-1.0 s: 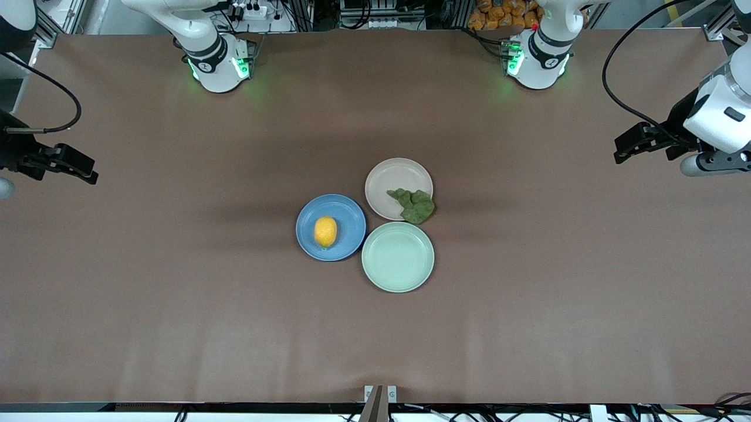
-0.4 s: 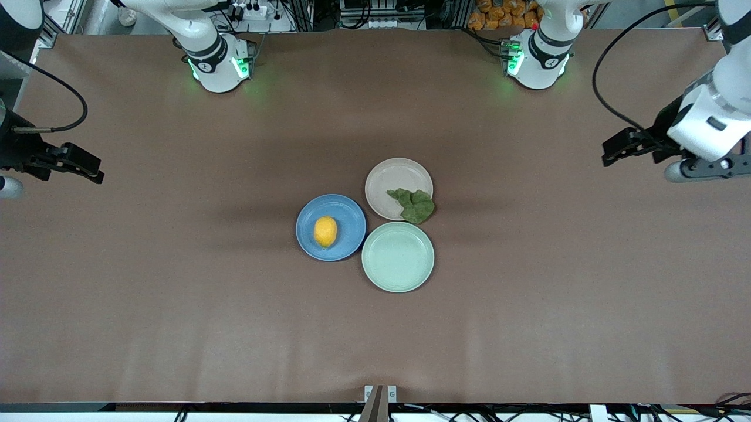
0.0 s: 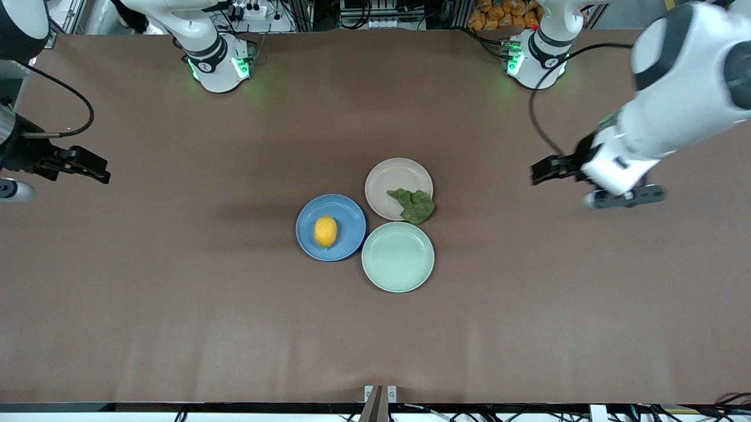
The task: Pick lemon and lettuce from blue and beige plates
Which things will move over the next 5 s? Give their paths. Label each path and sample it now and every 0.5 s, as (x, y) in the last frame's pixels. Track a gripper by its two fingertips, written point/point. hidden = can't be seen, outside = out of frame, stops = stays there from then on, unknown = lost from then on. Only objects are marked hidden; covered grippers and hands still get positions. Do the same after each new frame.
yellow lemon: (325, 231) (325, 231) (325, 231) (325, 231) (325, 231) (331, 232) (308, 233) (240, 238) (179, 245) (188, 242) (190, 241)
green lettuce leaf: (414, 205) (414, 205) (414, 205) hidden hidden hidden (422, 213) (482, 232) (546, 251) (558, 267) (562, 271)
robot's left gripper: (533, 182)/(572, 178) (448, 193)/(481, 183) (414, 203)/(442, 190) (399, 201)/(426, 188) (398, 201)/(424, 189) (404, 201)/(414, 196) (412, 206)/(413, 206) (462, 215)/(463, 214) (541, 241)/(543, 240) (558, 254)/(563, 253) (561, 265)/(591, 261)
robot's right gripper: (60, 176)/(108, 179) (141, 219)/(182, 221) (252, 235)/(285, 237) (299, 234)/(329, 240) (313, 231)/(342, 238) (324, 227)/(345, 233) (306, 227)/(327, 233) (220, 234)/(243, 236) (171, 242)/(192, 240) (180, 241)/(201, 238) (172, 240)/(200, 236)

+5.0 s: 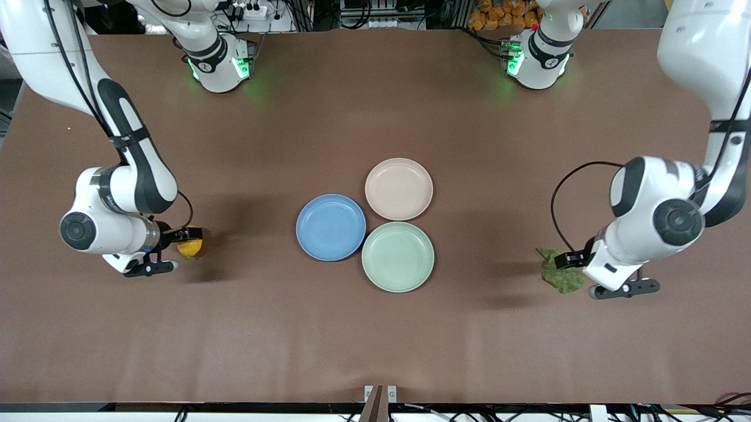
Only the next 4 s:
robot's left gripper: (563, 265)/(595, 260) (588, 236)/(632, 229) (602, 219)/(649, 211) (626, 203)/(675, 197) (613, 181)/(660, 178) (612, 176)/(658, 173) (612, 176)/(658, 173) (614, 177)/(661, 174) (619, 177)/(667, 174)
robot's right gripper: (170, 240)/(199, 236) (117, 243)/(154, 238) (60, 207)/(106, 206) (58, 180)/(106, 179) (38, 168)/(87, 168) stops

